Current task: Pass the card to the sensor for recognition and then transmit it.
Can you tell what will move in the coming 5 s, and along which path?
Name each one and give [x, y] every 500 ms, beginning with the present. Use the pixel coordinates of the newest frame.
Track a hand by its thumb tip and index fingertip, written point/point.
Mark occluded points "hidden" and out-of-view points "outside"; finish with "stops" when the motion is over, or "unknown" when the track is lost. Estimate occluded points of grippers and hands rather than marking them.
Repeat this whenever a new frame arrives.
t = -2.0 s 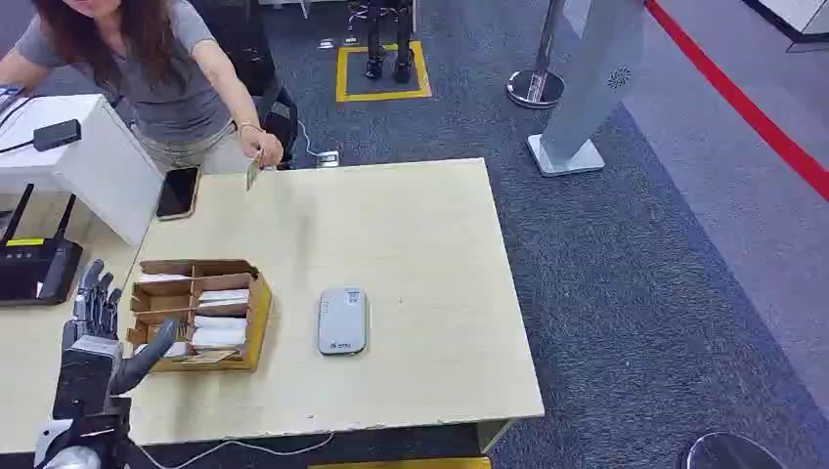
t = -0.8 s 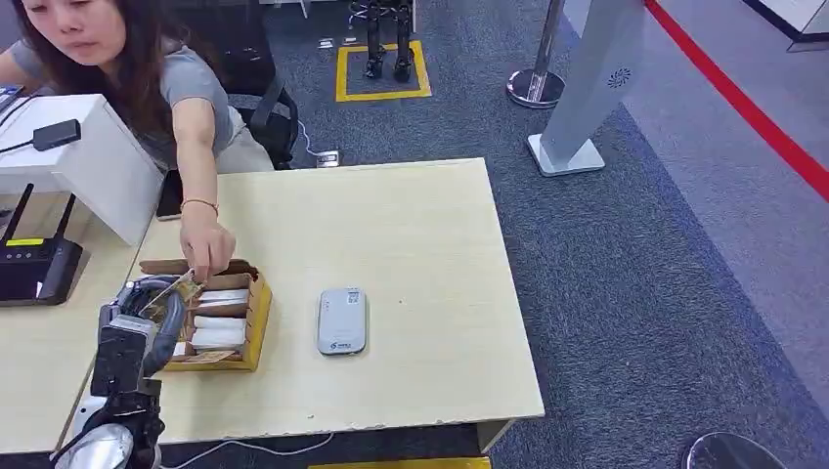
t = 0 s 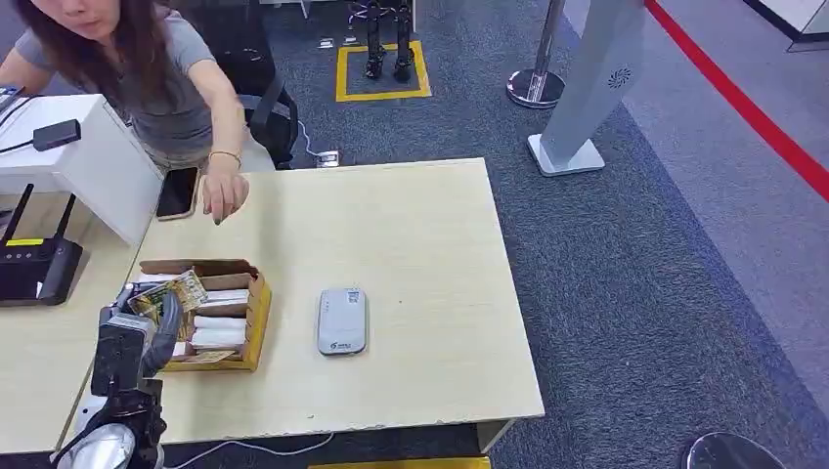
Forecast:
left robot hand: [171, 294]/[162, 285] [183, 291]/[172, 281] [223, 283]/[215, 274] [264, 275]/[258, 267] [292, 291]/[293, 282] [320, 307]/[329, 298] [331, 319]/[342, 311] [342, 330]/[354, 323] [344, 333]/[356, 327] stops
human hand on the right: [206, 211]/[218, 223] [205, 202]/[212, 215] [194, 211]/[205, 226] [183, 219]/[197, 237] [198, 223]/[214, 238] [214, 227]/[232, 238] stops

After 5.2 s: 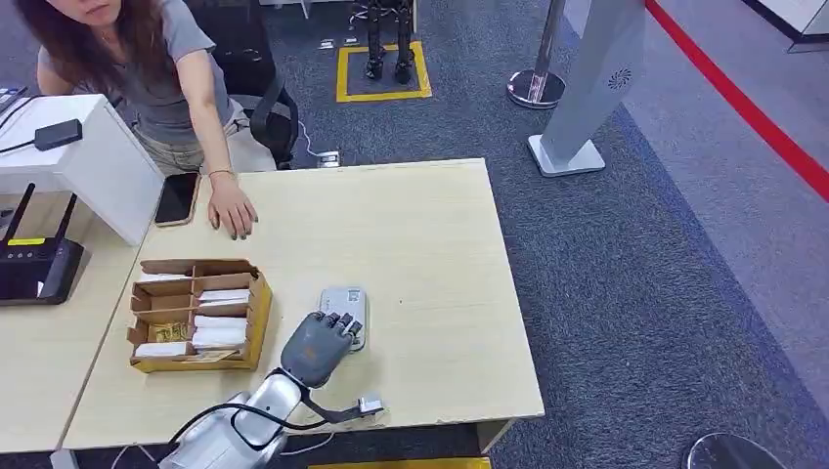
green and yellow card: hidden hidden [225, 251] [174, 251] [123, 250] [129, 272] hidden hidden hidden [115, 324] [171, 276]
left robot hand: [346, 334]/[359, 328] [312, 306]/[317, 298] [232, 249]/[220, 237] [181, 250]/[168, 239] [130, 252]/[117, 241] [123, 255]/[64, 231] [128, 262]/[22, 230] [127, 281]/[21, 246] [138, 320]/[41, 271] [148, 359]/[61, 297] [168, 385]/[115, 312]
human hand on the right: [215, 227]/[233, 238] [213, 209]/[233, 229] [210, 180]/[233, 215] [169, 199]/[185, 224] [128, 218]/[137, 232] [99, 243]/[108, 257] [101, 286]/[109, 302] [112, 313]/[122, 328] [111, 315]/[122, 324] [109, 317]/[122, 321] [162, 271]/[174, 277]

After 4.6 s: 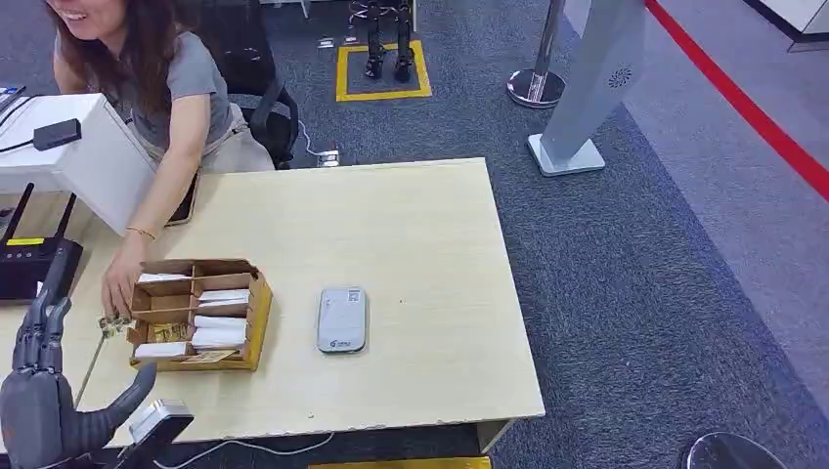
green and yellow card: [115, 324] [185, 263] [218, 231] [221, 215] [218, 203] stops
beige card: [211, 358] [211, 358] [211, 358] [211, 358] [211, 358] [209, 358] [201, 355] [177, 320] [114, 254] [80, 225] [80, 211]
left robot hand: [150, 367]/[65, 302] [173, 389]/[127, 315] [194, 409]/[187, 332] [203, 401]/[207, 328] [209, 385]/[217, 319] [203, 367]/[210, 353] [196, 364]/[202, 351] [167, 335]/[172, 322] [105, 275]/[104, 260] [77, 240]/[77, 224] [76, 222]/[83, 206]
human hand on the right: [109, 317]/[122, 320] [175, 259]/[188, 266] [207, 230]/[221, 239] [210, 218]/[224, 231] [207, 208]/[220, 226] [208, 206]/[221, 224] [209, 204]/[222, 223] [206, 194]/[220, 216] [152, 149]/[156, 198] [104, 177]/[102, 207] [91, 202]/[91, 212]

